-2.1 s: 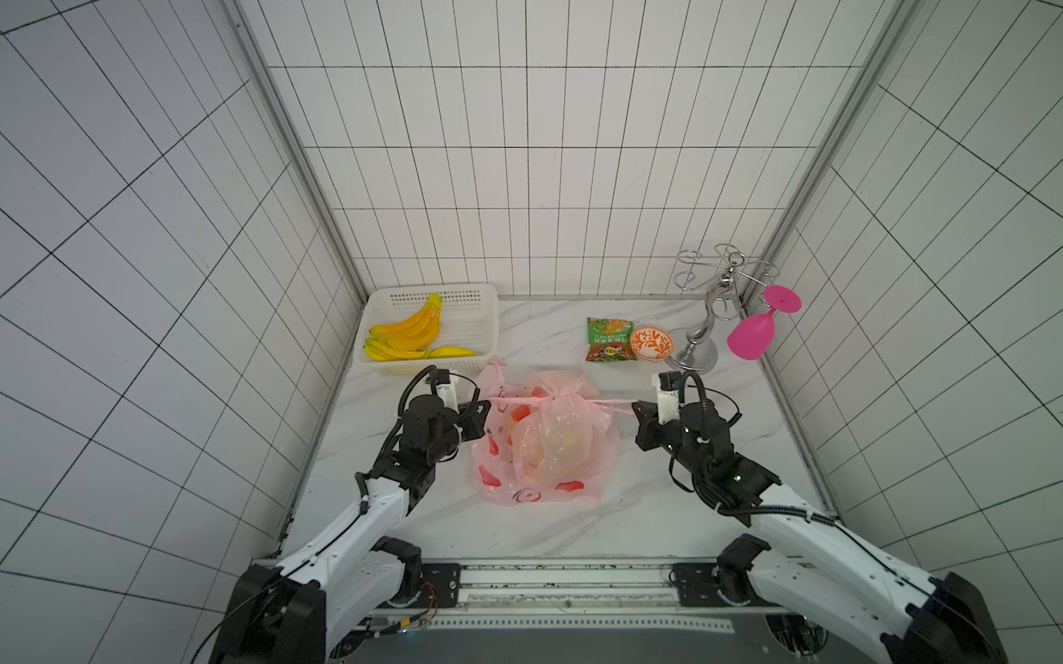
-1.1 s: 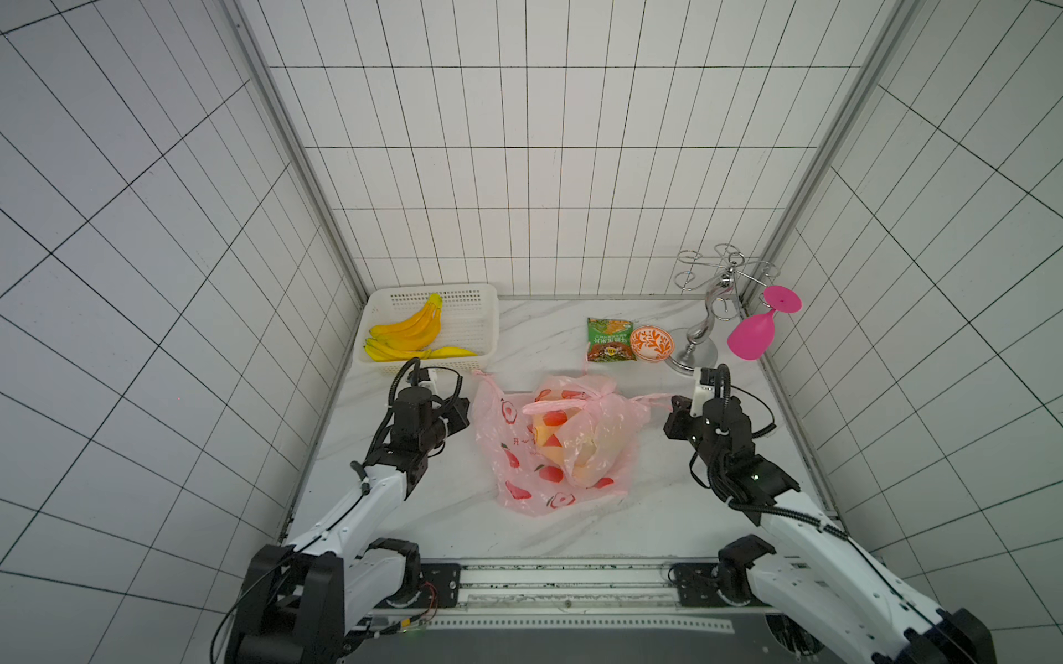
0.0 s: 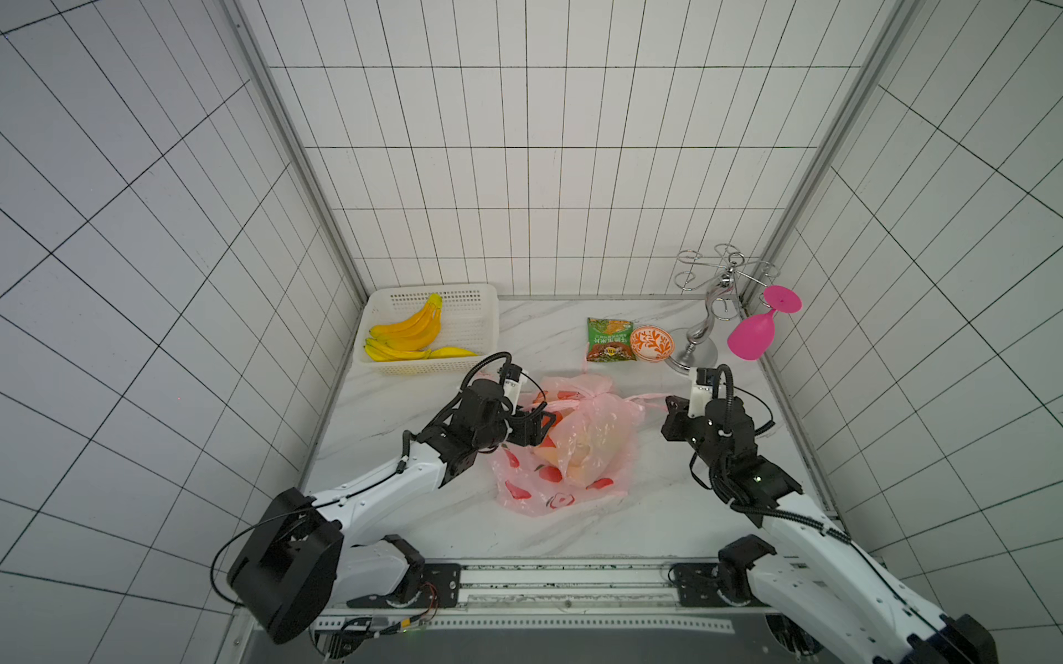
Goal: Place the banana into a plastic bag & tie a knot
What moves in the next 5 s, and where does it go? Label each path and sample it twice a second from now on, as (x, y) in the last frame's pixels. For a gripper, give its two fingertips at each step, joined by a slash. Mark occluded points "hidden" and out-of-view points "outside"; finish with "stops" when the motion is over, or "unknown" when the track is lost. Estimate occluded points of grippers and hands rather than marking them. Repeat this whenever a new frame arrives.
knotted pink bag of fruit: (585, 432) (595, 427) (651, 413) (704, 431) (709, 435) stops
pink peach-print plastic bag: (556, 452) (560, 451) (574, 447) (578, 448) (577, 444) (577, 442) (574, 433) (559, 409) (564, 447) (578, 466) (577, 458)
left gripper: (548, 403)/(551, 420) (556, 397)/(548, 417) (598, 380)/(591, 394) (645, 405)/(635, 420) (575, 396)/(570, 413) (520, 390)/(520, 407) (528, 389)/(528, 401) (531, 367)/(529, 373) (541, 397)/(538, 402) (547, 415)/(544, 418) (541, 411)/(537, 416)
right gripper: (668, 397)/(668, 402) (680, 392)/(680, 397) (732, 377)/(729, 384) (769, 387)/(762, 397) (767, 372)/(754, 392) (747, 361)/(733, 389) (662, 368)/(667, 398) (612, 386)/(634, 418) (612, 385)/(642, 420) (593, 399)/(627, 431) (613, 384)/(619, 391)

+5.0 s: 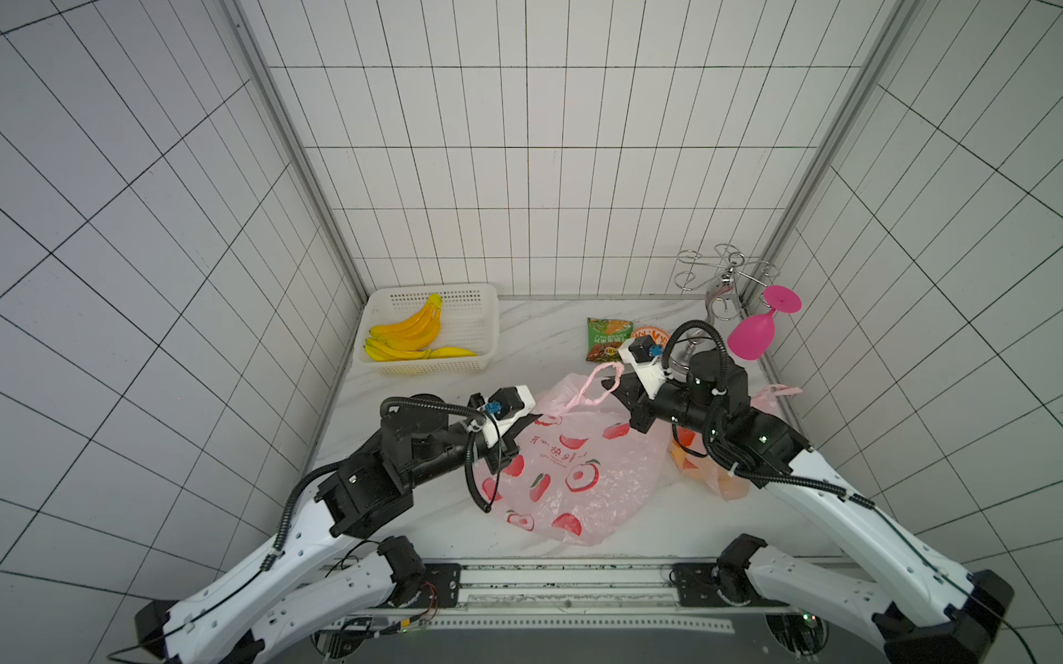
pink peach-print plastic bag: (576, 461) (589, 402) (594, 381) (591, 372) (585, 363) (592, 366) (599, 370) stops
left gripper: (541, 413)/(538, 418) (527, 373)/(525, 379) (562, 390)/(571, 400) (582, 396)/(594, 410) (575, 373)/(576, 390) (589, 373)/(592, 383) (582, 377)/(584, 383) (557, 375)/(558, 382) (556, 391)/(558, 397) (570, 393)/(572, 400) (565, 392)/(568, 398)
right gripper: (611, 387)/(618, 393) (635, 346)/(638, 354) (630, 339)/(631, 348) (619, 344)/(620, 352) (613, 349)/(614, 356) (608, 358)/(609, 364) (611, 359)/(613, 365) (634, 368)/(636, 375) (632, 348)/(633, 355) stops

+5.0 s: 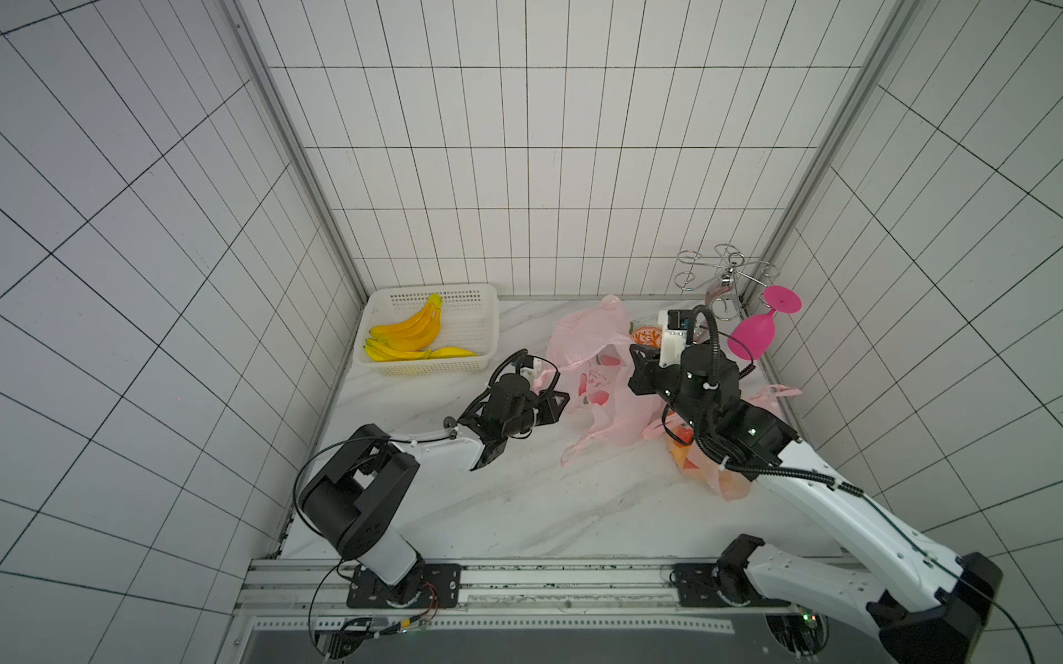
pink peach-print plastic bag: (601, 372) (608, 367) (601, 367) (595, 352) (599, 344) (604, 358) stops
orange-yellow banana bunch: (410, 325) (410, 325) (410, 325) (410, 325) (410, 325) (410, 325) (406, 327) (396, 325) (420, 319) (506, 340) (572, 380)
left gripper: (565, 392)/(568, 398) (541, 378)/(545, 385) (495, 329)/(500, 349) (449, 300)/(472, 301) (438, 312)/(464, 312) (436, 313)/(461, 313) (437, 316)/(456, 316) (431, 308)/(448, 308) (441, 295)/(455, 295) (498, 321)/(509, 322) (559, 368)/(567, 374)
right gripper: (631, 345)/(633, 352) (648, 334)/(648, 340) (610, 309)/(610, 315) (609, 299)/(610, 306) (621, 297)/(622, 304) (617, 305)/(619, 312) (616, 309)/(618, 316) (616, 310)/(618, 317) (615, 313)/(617, 320) (610, 315)/(612, 322) (605, 311)/(607, 317)

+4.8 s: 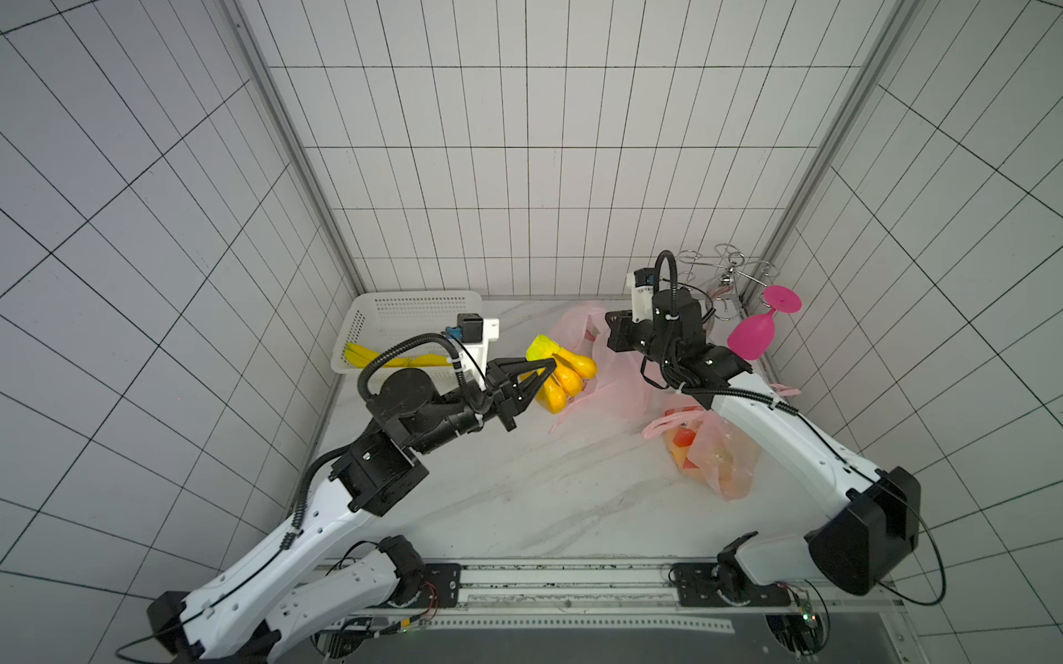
orange-yellow banana bunch: (560, 372) (591, 393) (566, 369) (555, 357) (563, 365) hidden hidden (572, 396) stops
left gripper: (546, 359)/(555, 365) (578, 382)/(585, 388) (555, 354)/(563, 359) (544, 342)/(552, 347) (565, 352)/(570, 359) (565, 352)/(567, 366) (499, 309)/(505, 339) (428, 294)/(444, 319) (376, 318)/(404, 323) (369, 334)/(395, 338) (364, 344)/(389, 348)
right gripper: (606, 312)/(608, 319) (603, 309)/(605, 315) (601, 309)/(603, 315) (591, 315)/(594, 321) (582, 321)/(585, 326) (592, 316)/(595, 322) (604, 318)/(606, 324) (611, 325)/(614, 331) (611, 336)/(614, 341) stops

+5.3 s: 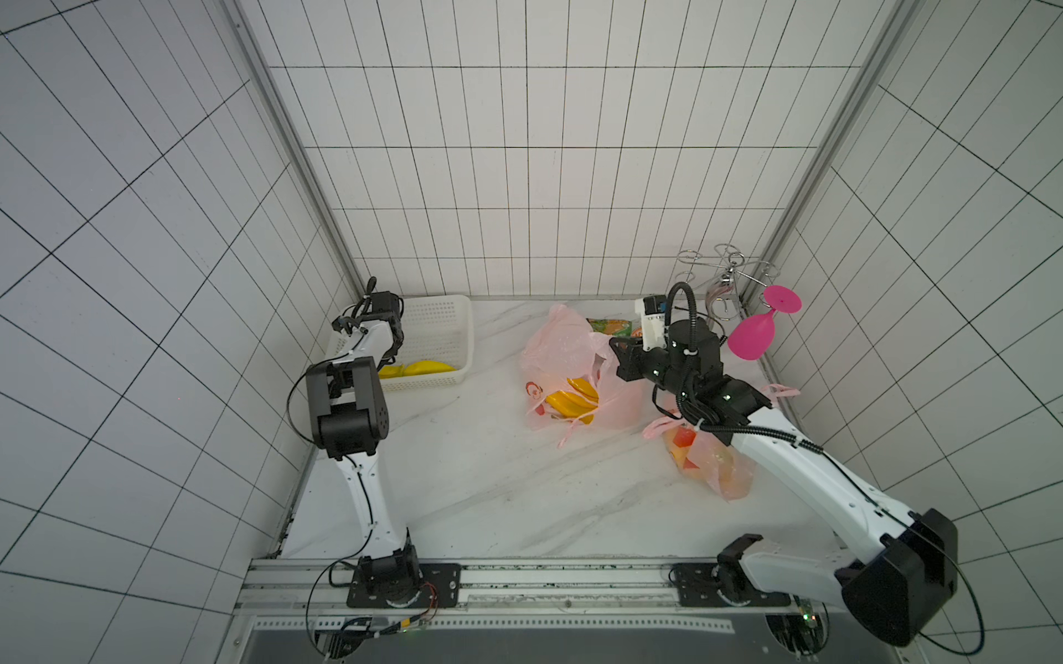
yellow banana pair: (374, 367) (369, 370) (373, 367) (384, 348) (440, 322) (531, 375) (558, 381) (577, 379) (583, 368) (585, 377) (583, 379)
left gripper: (364, 350)/(390, 355) (360, 355)/(382, 360) (373, 353)/(388, 357) (387, 336)/(401, 340) (444, 310)/(458, 321) (540, 361)/(550, 366) (566, 373)/(577, 378) (581, 375)/(593, 384) (581, 360)/(596, 369) (588, 362)/(595, 377) (541, 356)/(548, 369)
right gripper: (610, 339)/(613, 344) (611, 340)/(615, 345) (613, 340)/(615, 345) (613, 341)/(614, 346) (610, 345)/(613, 350) (592, 343)/(596, 348) (589, 335)/(592, 341) (588, 327)/(592, 333) (598, 322)/(601, 329) (617, 320)/(619, 327) (621, 321)/(622, 328)

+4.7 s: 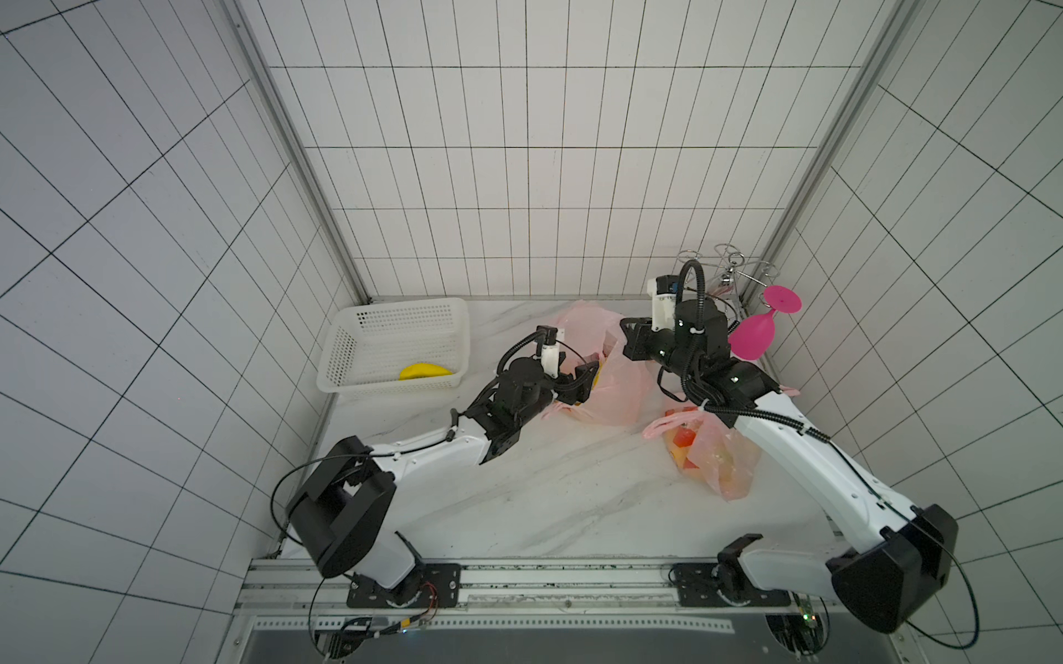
single yellow banana: (425, 370) (425, 370) (425, 370) (425, 370) (425, 370) (426, 370) (431, 367) (435, 368) (432, 338) (505, 342) (566, 347)
left gripper: (593, 362)/(593, 385) (514, 353)/(525, 360) (436, 344)/(457, 335) (421, 351)/(444, 336) (421, 361)/(445, 344) (422, 370)/(445, 350) (422, 369)/(445, 350) (424, 367)/(446, 351) (424, 335)/(443, 320) (505, 344)/(519, 336) (565, 350)/(580, 351)

